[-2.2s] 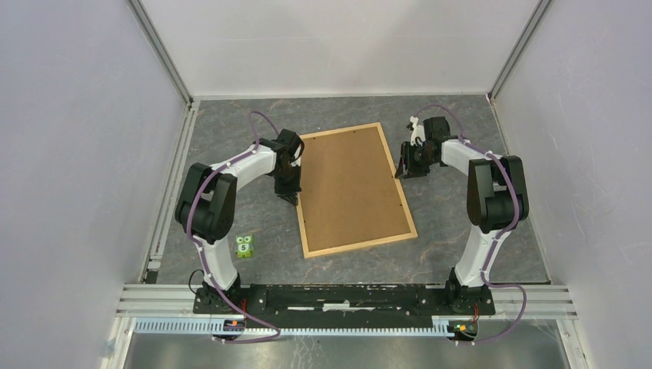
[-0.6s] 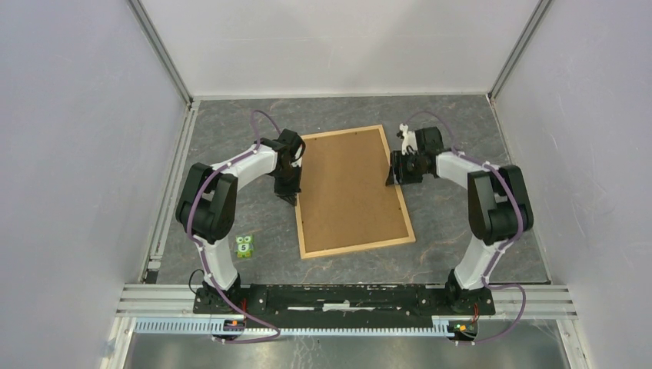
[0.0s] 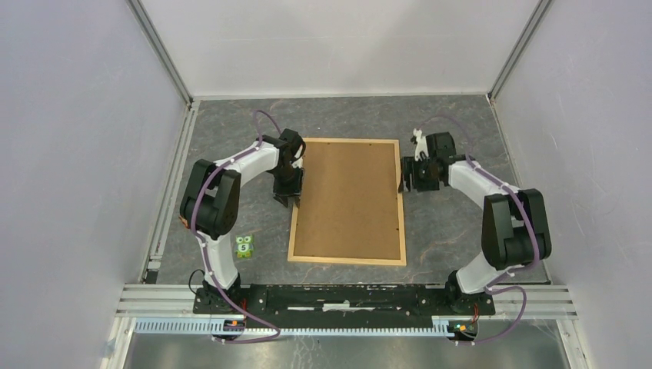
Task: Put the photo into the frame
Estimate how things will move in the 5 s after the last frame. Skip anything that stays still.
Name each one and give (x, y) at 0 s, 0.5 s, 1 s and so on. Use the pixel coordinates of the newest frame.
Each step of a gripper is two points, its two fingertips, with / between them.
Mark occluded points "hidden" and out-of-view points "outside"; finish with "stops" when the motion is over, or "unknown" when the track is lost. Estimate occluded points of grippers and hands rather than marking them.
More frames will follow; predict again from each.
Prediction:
robot's right gripper: (399, 190)/(415, 189) (395, 170)/(411, 170) (399, 167)/(406, 167) (399, 165)/(404, 165) (397, 165)/(401, 165) (398, 164)/(403, 165) (398, 165)/(404, 166) (399, 165)/(404, 166) (399, 165)/(402, 166) (398, 165)/(401, 166) (395, 162)/(406, 163)

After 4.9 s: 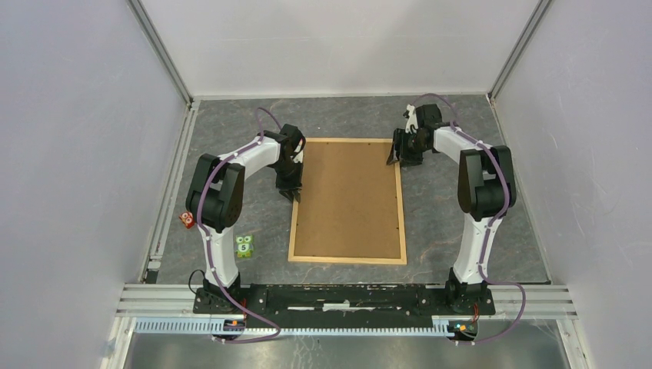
robot's right gripper: (389, 162)/(401, 164) (403, 161)/(408, 161) (396, 163)/(400, 163) (398, 163)/(400, 163) (399, 164)/(400, 164) (397, 165)/(399, 165) (394, 165)/(398, 165) (387, 163)/(399, 163) (394, 161)/(400, 161) stops

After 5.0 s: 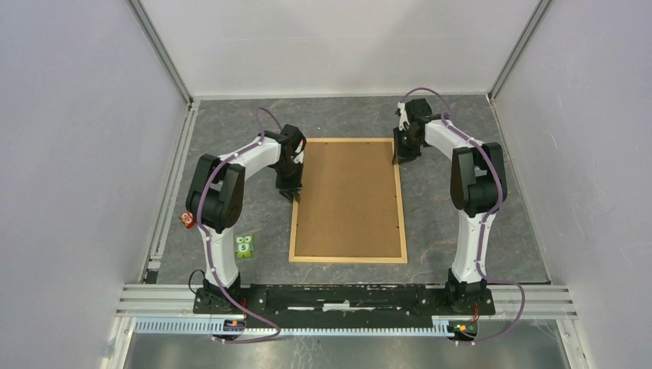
robot's left gripper: (295, 202)/(299, 202) (295, 202)/(299, 202) (293, 202)/(299, 201) (293, 202)/(297, 202) (293, 202)/(297, 202) (292, 203)/(296, 203) (291, 203)/(296, 203) (294, 196)/(310, 198) (338, 221)/(359, 239) (380, 250)/(388, 280) (375, 235)/(377, 247)
robot's right gripper: (396, 162)/(399, 162) (382, 162)/(398, 162) (395, 197)/(414, 195) (397, 194)/(403, 193) (396, 195)/(401, 195) (386, 194)/(397, 194) (396, 196)/(408, 194) (393, 207)/(404, 205) (395, 205)/(395, 205) stops

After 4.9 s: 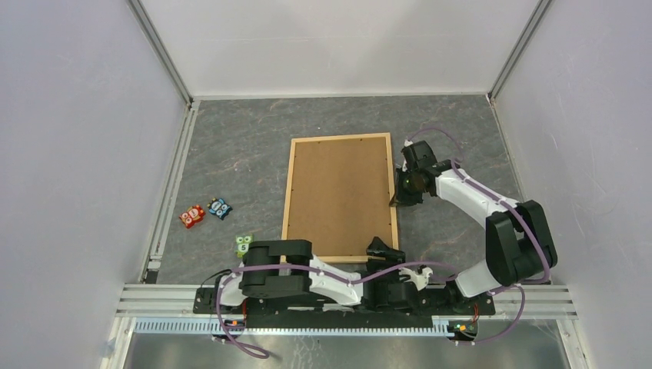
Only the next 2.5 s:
wooden picture frame: (340, 195) (331, 184) (358, 172) (385, 160) (411, 149) (429, 142)
robot's left gripper: (377, 236)/(380, 250) (365, 220)/(366, 224) (375, 181)/(380, 186) (335, 132)/(338, 132) (362, 140)/(363, 137) (381, 137)/(384, 132)
robot's right gripper: (393, 204)/(393, 204) (397, 173)/(404, 174) (442, 118)/(459, 119) (449, 123)/(466, 124) (447, 134)/(465, 135) (440, 141)/(466, 142)

